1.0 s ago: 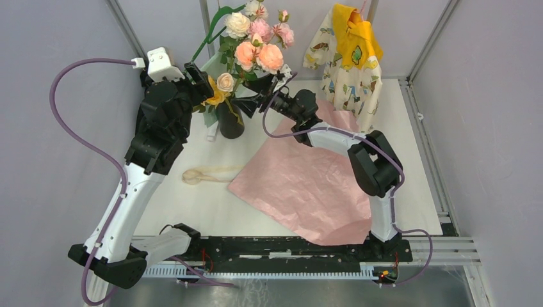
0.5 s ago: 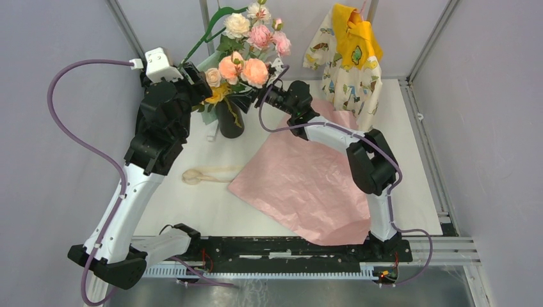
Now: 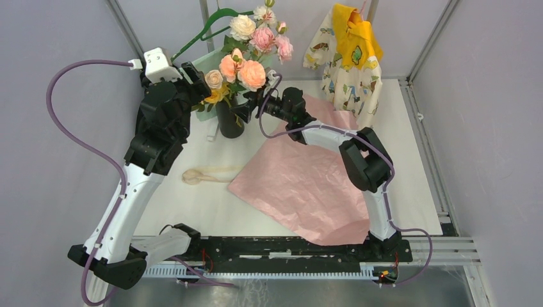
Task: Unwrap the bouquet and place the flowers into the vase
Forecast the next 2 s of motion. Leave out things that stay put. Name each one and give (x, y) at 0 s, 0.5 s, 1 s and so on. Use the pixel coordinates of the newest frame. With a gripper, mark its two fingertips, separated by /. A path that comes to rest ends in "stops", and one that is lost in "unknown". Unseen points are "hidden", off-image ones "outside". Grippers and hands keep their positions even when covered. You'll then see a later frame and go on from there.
robot's left gripper: (178, 81)/(201, 72) (177, 81)/(200, 72) (172, 81)/(195, 71) (154, 87)/(177, 76) (146, 89)/(169, 77)
robot's right gripper: (231, 108)/(244, 95) (249, 127)/(263, 113) (286, 123)/(308, 111) (335, 107)/(366, 102) (357, 108)/(390, 108)

